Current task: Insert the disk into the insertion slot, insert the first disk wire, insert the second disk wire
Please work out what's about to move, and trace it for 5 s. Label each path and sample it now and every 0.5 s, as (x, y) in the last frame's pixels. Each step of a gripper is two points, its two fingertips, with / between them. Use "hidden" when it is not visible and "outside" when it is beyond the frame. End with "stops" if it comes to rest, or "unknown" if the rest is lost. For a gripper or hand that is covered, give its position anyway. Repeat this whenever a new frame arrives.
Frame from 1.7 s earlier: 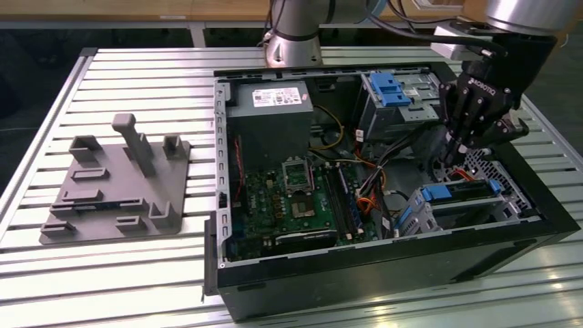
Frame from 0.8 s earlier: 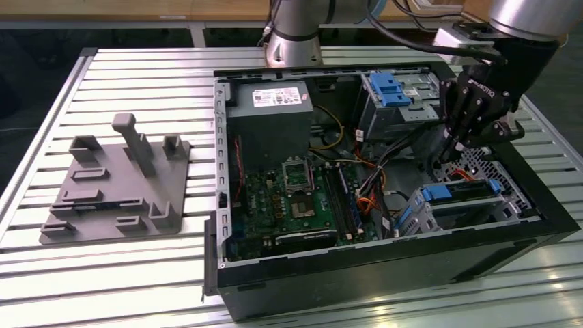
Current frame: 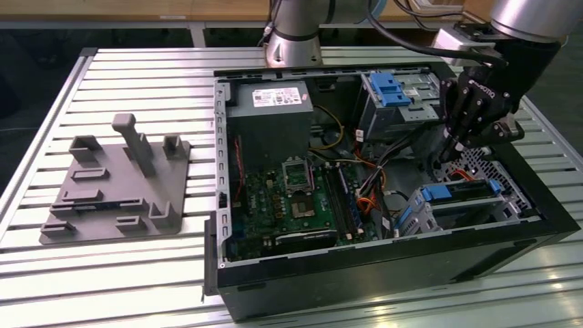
gripper: (446, 157)/(448, 159) (449, 157)/(451, 160) (449, 154)/(451, 156) (448, 149)/(450, 152) (451, 149)/(453, 151) (454, 152)/(456, 154) (456, 156)/(458, 159) (457, 158)/(459, 160) (459, 160)/(461, 162) stops

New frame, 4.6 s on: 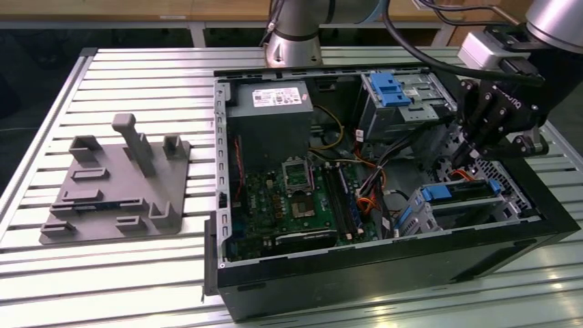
gripper: (460, 161)/(462, 164) (462, 163)/(463, 166) (464, 165)/(466, 168) (467, 169)/(469, 171) (468, 170)/(470, 173) (468, 171)/(470, 174) (468, 172)/(470, 174) (468, 172)/(470, 174) (466, 170)/(471, 177) (465, 168)/(472, 179) (462, 165)/(470, 175)

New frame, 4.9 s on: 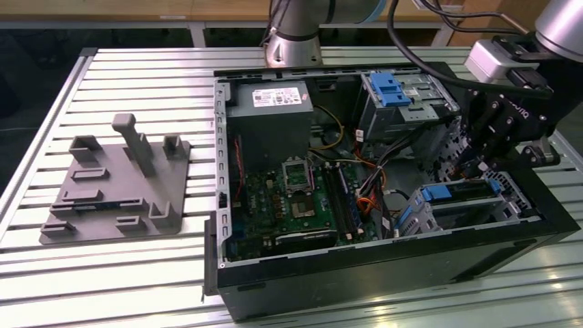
gripper: (463, 166)/(470, 176) (460, 162)/(467, 172) (455, 159)/(462, 169) (455, 161)/(462, 171) (455, 162)/(462, 172) (454, 162)/(461, 172) (452, 159)/(459, 169) (451, 155)/(458, 165) (451, 152)/(458, 161) (453, 157)/(460, 166) (452, 157)/(459, 166)

